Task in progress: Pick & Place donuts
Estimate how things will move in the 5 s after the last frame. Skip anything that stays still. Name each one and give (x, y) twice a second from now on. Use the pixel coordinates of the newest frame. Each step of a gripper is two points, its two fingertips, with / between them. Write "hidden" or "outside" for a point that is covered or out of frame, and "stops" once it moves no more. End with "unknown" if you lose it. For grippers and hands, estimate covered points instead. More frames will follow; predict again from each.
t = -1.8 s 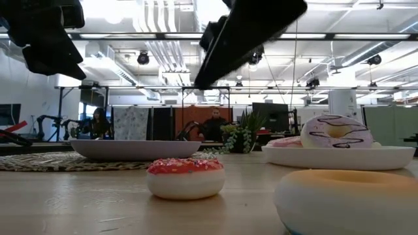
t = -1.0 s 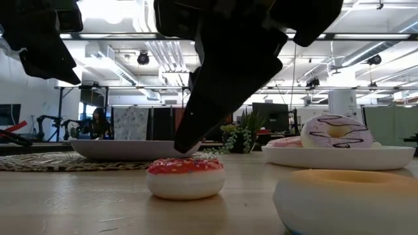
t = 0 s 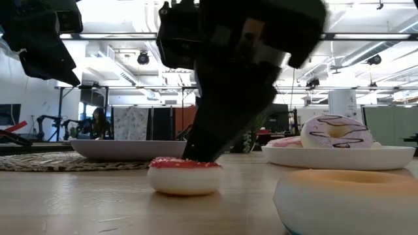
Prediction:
red frosted sprinkle donut: (185, 176) (140, 114) (118, 126) (120, 125) (120, 126) (116, 127) hidden hidden hidden hidden hidden
robot's left gripper: (76, 78)/(74, 65) (68, 60)/(64, 46) (66, 60)/(63, 46) (72, 67)/(70, 55) (97, 102)/(99, 93) (113, 101)/(113, 100) (116, 115)/(116, 115) (113, 90)/(113, 90) stops
robot's right gripper: (183, 173)/(185, 175) (142, 111)/(142, 112) (120, 125)/(122, 126) (122, 124)/(131, 123) (122, 124)/(133, 123) (119, 122)/(131, 122) (128, 113)/(138, 113) (214, 80)/(214, 85) outside outside outside

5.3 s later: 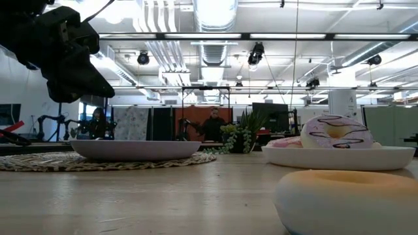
orange-brown donut: hidden hidden hidden (300, 64) (222, 43) (213, 40) (212, 42) (211, 42) (212, 43) (203, 58) (146, 111)
robot's left gripper: (112, 90)/(112, 89) (112, 90)/(112, 90) (112, 91)/(112, 90) (135, 40)/(135, 40) (159, 34)/(161, 21) (197, 33)/(200, 25) (196, 42)/(202, 37) (201, 46)/(206, 42) (204, 45)/(208, 42) (201, 53)/(201, 53) (136, 112)/(136, 112)
robot's right gripper: outside outside outside (278, 60)/(278, 60) (217, 38)/(217, 38) (210, 35)/(210, 35) (211, 36)/(211, 37) (211, 36)/(211, 37) (210, 36)/(210, 36) (208, 30)/(213, 46) (238, 28)/(252, 52)

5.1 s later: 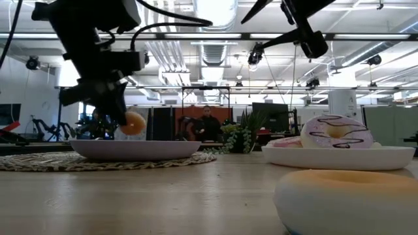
orange-brown donut: (133, 123) (130, 133) (128, 144) hidden hidden hidden hidden hidden hidden hidden hidden
blue frosted donut: (351, 205) (351, 205) (351, 205) (351, 205) (351, 205) (351, 205) (351, 205) (354, 204) (241, 148) (136, 78) (137, 54)
robot's left gripper: (127, 121)/(127, 121) (126, 132)/(126, 132) (121, 136)/(117, 138) (119, 88)/(113, 83) (106, 70)/(100, 62) (96, 85)/(89, 79) (94, 89)/(87, 83) (94, 89)/(87, 83) (90, 88)/(83, 82) (97, 64)/(93, 60) (108, 46)/(109, 45)
robot's right gripper: (241, 26)/(254, 49) (241, 28)/(254, 50) (242, 31)/(255, 52) (253, 19)/(265, 49) (367, 36)/(345, 87) outside/(355, 103) outside/(354, 168) outside/(358, 213) (251, 163)/(251, 163) (131, 73)/(131, 74) (131, 47)/(131, 47)

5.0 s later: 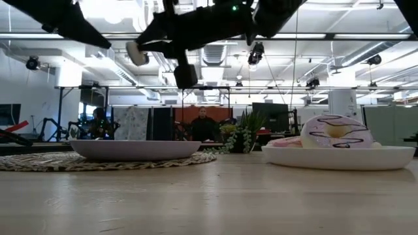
blue frosted donut: (137, 54) (149, 44) (146, 41) (141, 33) (140, 34) (132, 49) (114, 89) (113, 118) (123, 128) (127, 139) (127, 145)
robot's left gripper: (108, 46)/(109, 45) (124, 40)/(129, 36) (133, 37)/(141, 32) (137, 40)/(144, 36) (141, 37)/(142, 37) (136, 47)/(136, 47) (110, 96)/(110, 96) (111, 119)/(110, 119) (121, 127)/(119, 128) (122, 141)/(118, 144) (119, 134)/(110, 140)
robot's right gripper: (131, 47)/(131, 47) (148, 42)/(148, 42) (145, 36)/(145, 36) (139, 28)/(139, 28) (133, 28)/(133, 29) (136, 28)/(145, 50) (208, 21)/(223, 39) (215, 36)/(229, 51) (215, 33)/(229, 50) (215, 33)/(229, 50) (217, 37)/(231, 53)

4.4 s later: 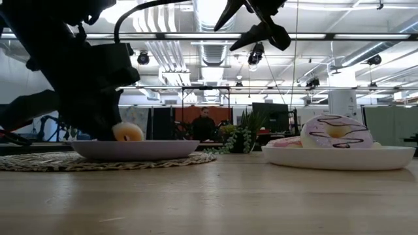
blue frosted donut: (127, 138) (127, 144) stops
robot's left gripper: (121, 143)/(118, 144) (123, 132)/(114, 138) (113, 92)/(107, 92) (123, 53)/(122, 41) (148, 2)/outside (141, 14)/(135, 3) (123, 59)/(118, 49) (114, 57)/(109, 46) (101, 25)/(93, 13) (88, 4)/outside (71, 3)/outside
robot's right gripper: (215, 33)/(229, 49) (216, 37)/(231, 53) (217, 28)/(231, 46) (281, 24)/(288, 41) outside/(309, 20) (346, 2)/(334, 27) (332, 68)/(330, 82) (332, 71)/(330, 85) (329, 46)/(325, 64) stops

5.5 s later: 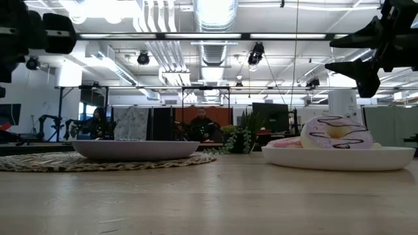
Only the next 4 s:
robot's left gripper: (13, 10)/outside (97, 56)/(88, 52) (102, 58)/(95, 55) stops
robot's right gripper: (328, 47)/(325, 66) (328, 47)/(325, 66) (328, 47)/(325, 66) (328, 47)/(325, 66) (331, 47)/(325, 63) (344, 48)/(328, 58) stops

